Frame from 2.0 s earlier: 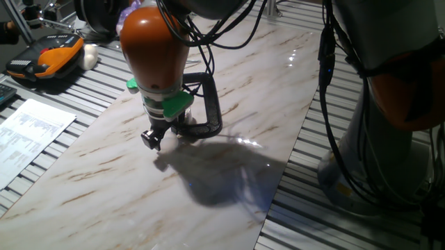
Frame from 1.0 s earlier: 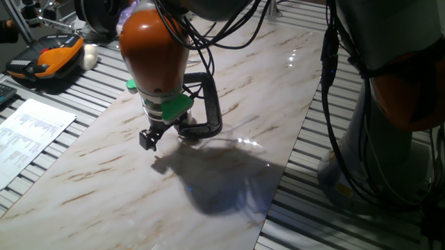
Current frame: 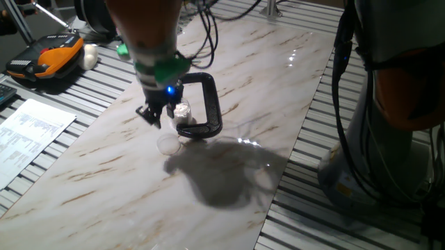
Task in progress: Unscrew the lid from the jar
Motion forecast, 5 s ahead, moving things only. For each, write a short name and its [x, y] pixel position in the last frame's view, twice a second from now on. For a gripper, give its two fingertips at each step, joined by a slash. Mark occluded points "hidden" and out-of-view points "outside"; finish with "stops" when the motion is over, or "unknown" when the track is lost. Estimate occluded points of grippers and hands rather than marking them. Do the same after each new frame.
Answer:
gripper: [158, 126]/[170, 116] [163, 110]/[166, 108] [165, 99]/[165, 99] [166, 90]/[166, 90] [168, 82]/[168, 82] [172, 70]/[172, 70] [175, 66]/[175, 66] stops

